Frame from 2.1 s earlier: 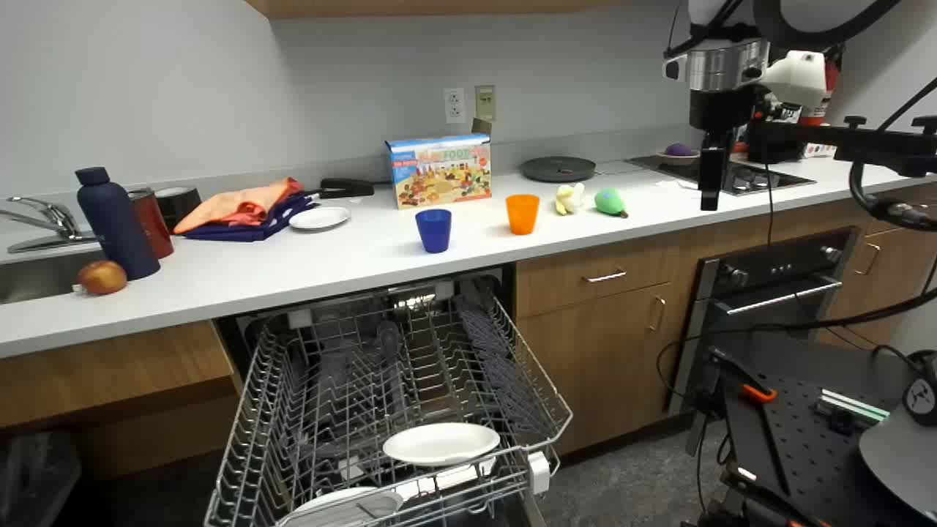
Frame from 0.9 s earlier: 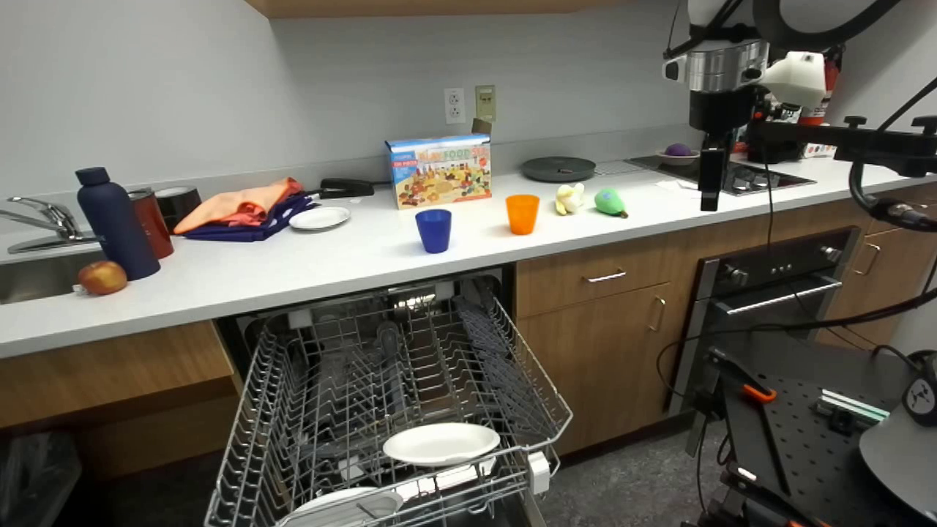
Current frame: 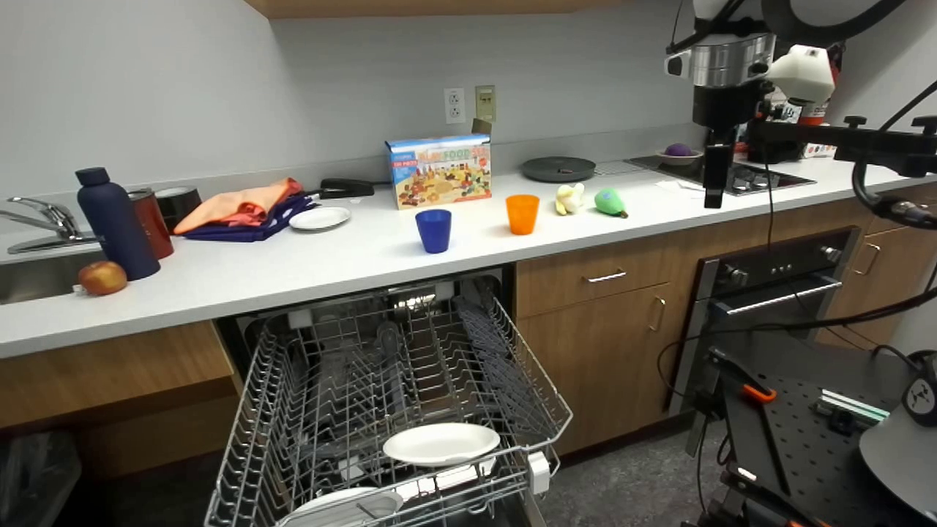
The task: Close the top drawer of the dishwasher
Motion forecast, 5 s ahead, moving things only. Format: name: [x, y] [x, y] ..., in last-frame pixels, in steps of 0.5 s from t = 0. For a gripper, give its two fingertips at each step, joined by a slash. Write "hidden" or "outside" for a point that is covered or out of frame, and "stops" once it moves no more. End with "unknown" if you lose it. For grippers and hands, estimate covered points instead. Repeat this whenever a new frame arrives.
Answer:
gripper: [717, 176]/[712, 204] [668, 174]/[675, 205] [609, 188]/[619, 216] [574, 211]/[585, 239] [574, 211]/[584, 240] [531, 216]/[539, 249] [486, 290]/[496, 330] [460, 321]/[477, 366] [460, 323]/[477, 369] [445, 355]/[462, 402] [415, 393]/[432, 444]

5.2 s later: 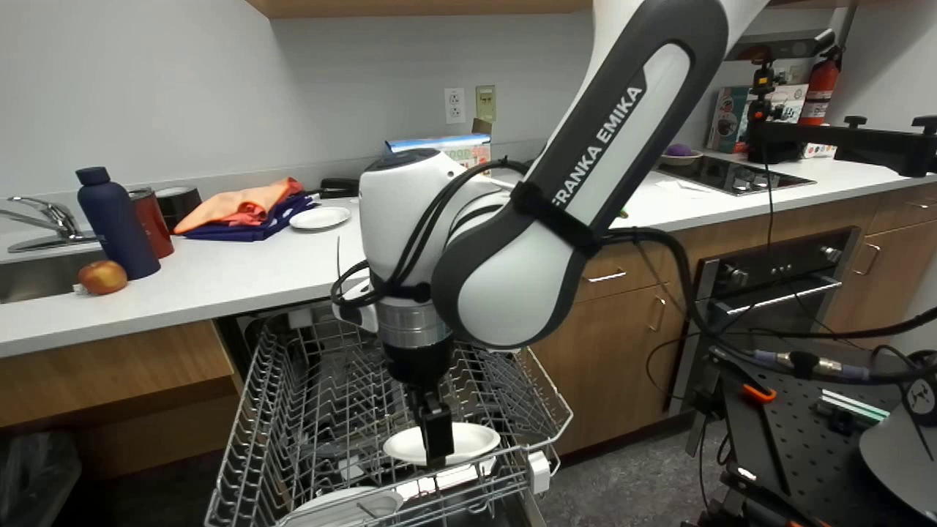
grey wire dishwasher rack with plates: [389, 414] [389, 414] [389, 414] [389, 414] [389, 414] [389, 414] [389, 414] [389, 414] [387, 398] [384, 390] [382, 382]
gripper: [416, 407]/[434, 459] [415, 412]/[429, 468] [398, 448]/[413, 513] [397, 471]/outside [398, 497]/outside [396, 514]/outside [397, 514]/[398, 515] [397, 496]/[397, 497] [405, 447]/[405, 447] [404, 379]/[404, 379] [404, 347]/[404, 347]

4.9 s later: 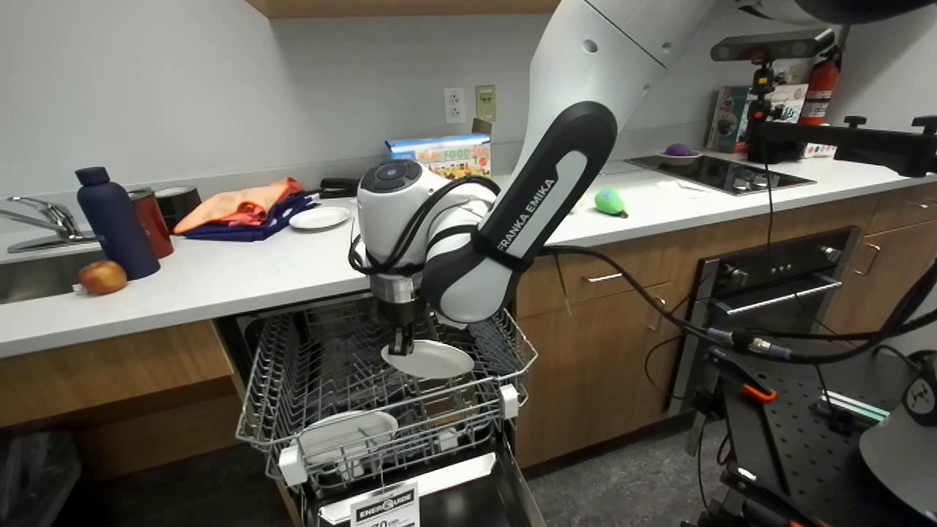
gripper: [406, 348]/[406, 349] [380, 391]/[380, 391] [406, 426]/[406, 427] [426, 417]/[426, 418] [432, 392]/[432, 393] [435, 369]/[435, 369] [439, 332]/[439, 332] [396, 349]/[395, 350] [385, 390]/[385, 390] [413, 401]/[413, 401] [422, 384]/[422, 384]

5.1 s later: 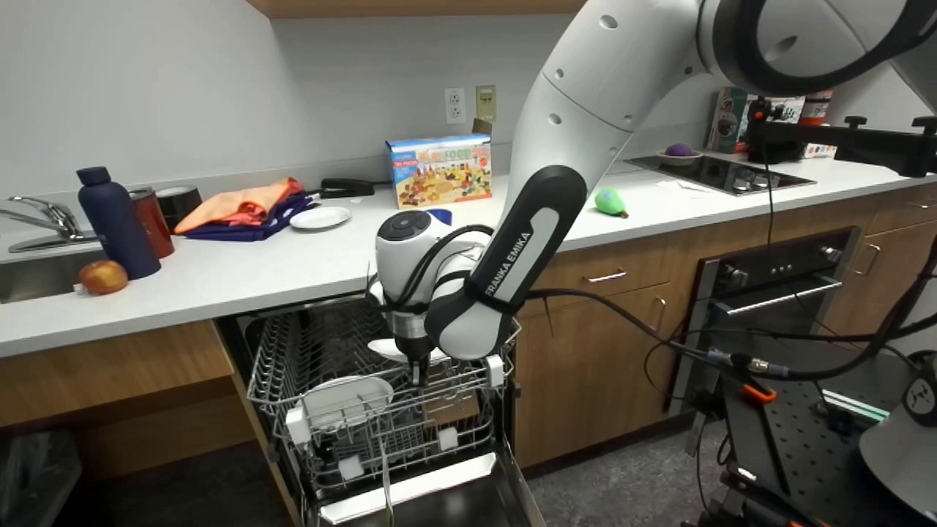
gripper: [421, 381]/[421, 381] [423, 359]/[423, 359] [429, 343]/[429, 344] [428, 340]/[428, 341] [396, 353]/[396, 354] [404, 376]/[404, 376] [417, 363]/[417, 363] [419, 339]/[419, 339] [422, 319]/[422, 320] [414, 319]/[414, 319] [378, 316]/[378, 317]

